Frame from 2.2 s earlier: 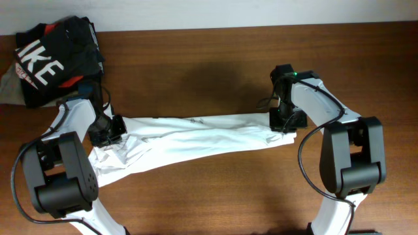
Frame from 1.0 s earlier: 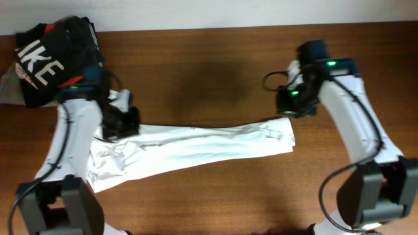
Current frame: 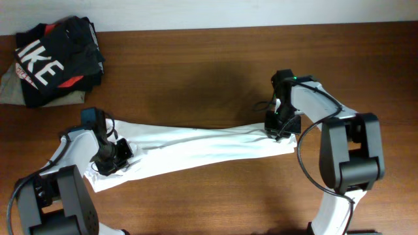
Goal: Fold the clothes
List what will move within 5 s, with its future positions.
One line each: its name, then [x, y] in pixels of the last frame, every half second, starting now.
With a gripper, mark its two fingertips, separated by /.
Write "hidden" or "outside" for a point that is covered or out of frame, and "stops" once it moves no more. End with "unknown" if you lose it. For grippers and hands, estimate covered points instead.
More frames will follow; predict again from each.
white T-shirt: [183, 148] [189, 149] [195, 149] [196, 149] [202, 147] [195, 146] [193, 146] [192, 146] [192, 146] [192, 146] [196, 146]
robot's left gripper: [128, 165]/[128, 165] [114, 163]/[114, 163] [89, 151]/[117, 132] stops
robot's right gripper: [274, 138]/[277, 139] [307, 139]/[312, 141] [322, 130]/[345, 147] [286, 140]/[300, 147] [318, 131]/[318, 131] [255, 130]/[256, 130] [225, 140]/[230, 139] [212, 143]/[232, 140] [230, 140]/[231, 140] [237, 143]/[239, 143] [251, 142]/[253, 142]

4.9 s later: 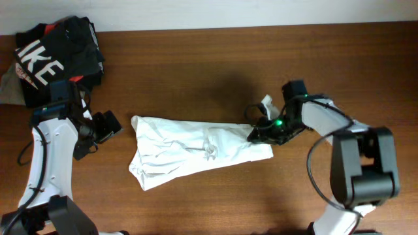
white T-shirt: [192, 146] [199, 146] [199, 146] [199, 146] [199, 146] [199, 146] [195, 144] [195, 144] [202, 142] stops
robot's left gripper: [91, 149]/[118, 130] [91, 149]/[118, 130] [91, 149]/[118, 130] [91, 149]/[118, 130] [91, 149]/[118, 130] [91, 149]/[118, 130] [91, 149]/[118, 130] [92, 150]/[119, 131] [93, 150]/[120, 131] [115, 144]/[141, 130] [130, 154]/[154, 142]
robot's right gripper: [249, 140]/[252, 140] [253, 115]/[257, 116] [213, 135]/[217, 136] [216, 120]/[220, 120] [219, 157]/[224, 160] [246, 140]/[255, 144] [242, 146]/[250, 150] [248, 126]/[255, 127] [261, 121]/[264, 122] [320, 73]/[344, 86] [372, 81]/[393, 102]

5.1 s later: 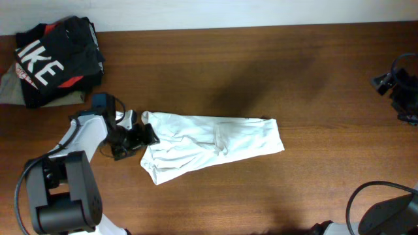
white T-shirt: [204, 142] [207, 142] [182, 144] [167, 141] [180, 140] [198, 141] [216, 143] [225, 146] stops
robot's left gripper: [135, 153]/[159, 141] [156, 148]/[171, 143] [155, 154]/[155, 154] [125, 128]/[125, 128] [171, 128]/[172, 128] [187, 123]/[187, 123] [213, 138]/[214, 138] [220, 137]/[235, 141] [214, 145]/[232, 151] [225, 146]/[245, 157] [227, 144]/[241, 156]

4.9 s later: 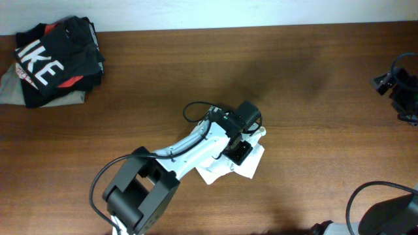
white T-shirt: [225, 146] [225, 146] [225, 146] [225, 146] [225, 146] [239, 156] [250, 165] [251, 168] [251, 168] [251, 168] [248, 159]
robot's left gripper: [226, 144]/[242, 156] [229, 141]/[241, 151] [235, 146]/[243, 153] [234, 148]/[239, 153] [234, 144]/[234, 144] [250, 159]/[250, 159] [267, 185]/[270, 189] [235, 132]/[256, 149] [211, 130]/[231, 139] [231, 148]/[248, 160] [241, 148]/[242, 149]

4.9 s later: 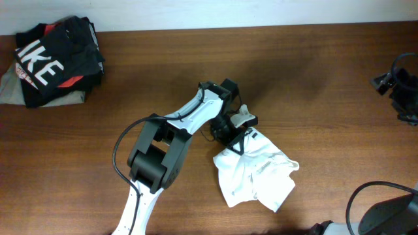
white T-shirt: [254, 169] [226, 120] [153, 77] [112, 66] [70, 54] [45, 48] [45, 49] [46, 49] [44, 50] stops
robot's left gripper: [239, 151]/[243, 153] [204, 111]/[205, 111] [136, 70]/[136, 70] [70, 13]/[70, 13] [30, 46]/[31, 46] [14, 67]/[40, 49] [11, 24]/[11, 24] [59, 46]/[59, 46] [15, 36]/[15, 36] [30, 61]/[30, 61] [45, 30]/[45, 30]

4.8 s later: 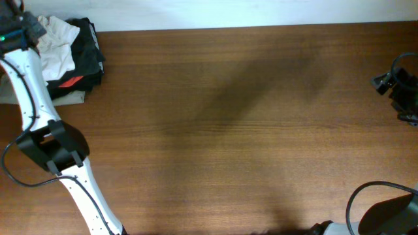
robot's left gripper: [25, 28]/[25, 28] [70, 44]/[70, 44] [43, 20]/[80, 5] [62, 61]/[100, 46] [62, 61]/[100, 46] [62, 61]/[100, 46] [62, 61]/[100, 46] [62, 61]/[100, 46] [62, 61]/[100, 46] [64, 61]/[102, 46] [82, 141]/[120, 127]
robot's right gripper: [372, 81]/[393, 102] [372, 81]/[393, 102] [372, 81]/[393, 102] [359, 78]/[371, 98] [336, 121]/[366, 115] [305, 143]/[345, 121] [283, 143]/[317, 132] [288, 142]/[321, 138] stops

